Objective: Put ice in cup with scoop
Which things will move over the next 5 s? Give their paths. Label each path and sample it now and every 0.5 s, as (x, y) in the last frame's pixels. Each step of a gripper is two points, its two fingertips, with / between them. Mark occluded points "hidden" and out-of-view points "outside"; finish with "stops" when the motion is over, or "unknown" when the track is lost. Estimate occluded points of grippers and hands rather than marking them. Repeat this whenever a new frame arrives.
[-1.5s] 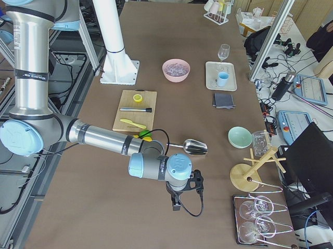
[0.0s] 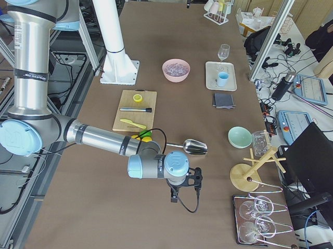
metal scoop: (191, 147) (191, 147) (191, 147) (191, 147) (191, 147) (191, 147) (192, 145) (195, 137) (199, 127) (203, 108) (200, 94)
robot's left gripper: (189, 6)/(188, 9) (193, 12)/(190, 15) (192, 22)/(187, 25) (190, 31)/(183, 33) (187, 37)/(178, 38) (186, 44)/(176, 44) (186, 54)/(175, 54) (184, 62)/(173, 61) (183, 64)/(173, 63) (184, 65)/(173, 65) (183, 66)/(172, 66)
robot's right gripper: (177, 174)/(175, 193) (185, 152)/(183, 168) (186, 138)/(184, 153) (178, 132)/(176, 146) (172, 135)/(171, 148) (171, 139)/(169, 151) (172, 142)/(172, 149) (173, 142)/(173, 145) (178, 128)/(178, 131) (186, 115)/(187, 118) (184, 103)/(187, 105)

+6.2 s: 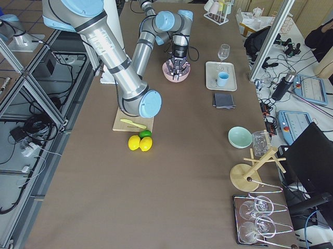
robot's right gripper: (173, 80)/(176, 80) (178, 76)/(182, 76) (177, 75)/(180, 76) (176, 76)/(179, 76) (177, 75)/(181, 76) (178, 75)/(181, 75) (178, 76)/(181, 77) (178, 80)/(181, 80) (177, 84)/(180, 85) (176, 84)/(179, 84) (178, 82)/(180, 82)

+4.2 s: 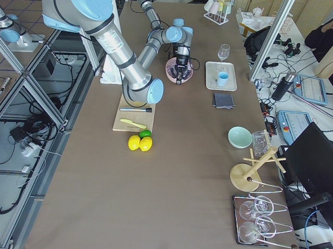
metal scoop: (178, 71) (178, 70) (178, 70) (178, 68) (183, 67) (191, 66) (199, 66) (211, 72) (218, 76) stops
robot's left gripper: (184, 65)/(173, 65) (184, 65)/(173, 65) (184, 65)/(173, 65) (184, 65)/(173, 65) (184, 65)/(173, 65) (185, 64)/(174, 65) (190, 60)/(179, 60) (196, 47)/(186, 49) (201, 29)/(193, 33) (197, 15)/(192, 19) (189, 0)/(187, 5)
robot's right gripper: (176, 84)/(179, 85) (177, 82)/(180, 83) (178, 81)/(181, 82) (177, 80)/(180, 81) (174, 78)/(177, 79) (182, 79)/(185, 80) (192, 83)/(195, 84) (198, 84)/(200, 86) (206, 80)/(208, 82) (209, 77)/(211, 79) (205, 77)/(208, 78)

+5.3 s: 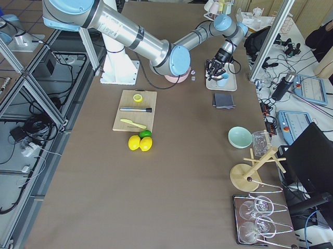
metal scoop: (217, 76) (217, 74) (218, 77) (219, 82) (220, 88) (214, 102) (206, 120) (198, 137) (196, 144) stops
robot's right gripper: (205, 78)/(208, 80) (206, 77)/(208, 79) (207, 75)/(209, 77) (207, 80)/(210, 82) (207, 94)/(210, 96) (191, 106)/(192, 109) (177, 118)/(178, 121) (176, 136)/(176, 139) (175, 144)/(175, 148) (175, 143)/(175, 148) (182, 131)/(182, 143)

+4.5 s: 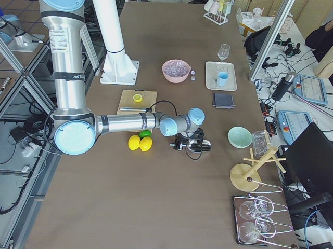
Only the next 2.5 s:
robot's right gripper: (175, 144)/(175, 148) (182, 131)/(182, 144) (192, 122)/(191, 137) (190, 140)/(190, 158) (180, 160)/(180, 179) (179, 161)/(179, 181)

